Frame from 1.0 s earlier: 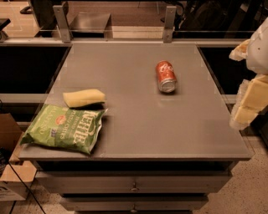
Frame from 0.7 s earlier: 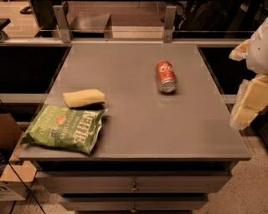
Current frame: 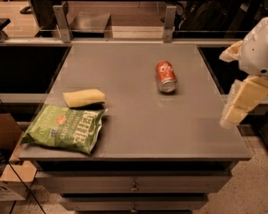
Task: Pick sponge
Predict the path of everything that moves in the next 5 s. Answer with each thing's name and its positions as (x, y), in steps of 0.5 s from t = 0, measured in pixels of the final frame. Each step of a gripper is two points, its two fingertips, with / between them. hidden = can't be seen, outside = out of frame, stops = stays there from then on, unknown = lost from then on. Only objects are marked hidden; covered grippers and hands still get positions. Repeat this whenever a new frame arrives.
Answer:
yellow sponge: (84, 99) (84, 99) (84, 99) (84, 99) (84, 99) (84, 99) (84, 99) (85, 97) (89, 93) (94, 93) (98, 94)
robot gripper: (226, 125)/(221, 58) (194, 119)/(188, 55) (162, 114)/(155, 53) (132, 112)/(125, 54) (107, 113)/(101, 56) (90, 112)/(87, 60) (84, 111)/(85, 69) (83, 108)/(85, 79) (84, 97)/(85, 89) (88, 98)/(89, 89) (92, 97)/(93, 89)

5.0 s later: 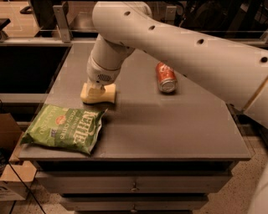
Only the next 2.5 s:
yellow sponge: (98, 94) (95, 91) (87, 89) (87, 97) (88, 99) (88, 99)
robot gripper: (92, 97)/(93, 89) (90, 86)/(90, 80) (85, 68)/(84, 65) (83, 50)/(81, 47) (83, 45)/(80, 42) (84, 46)/(81, 43)

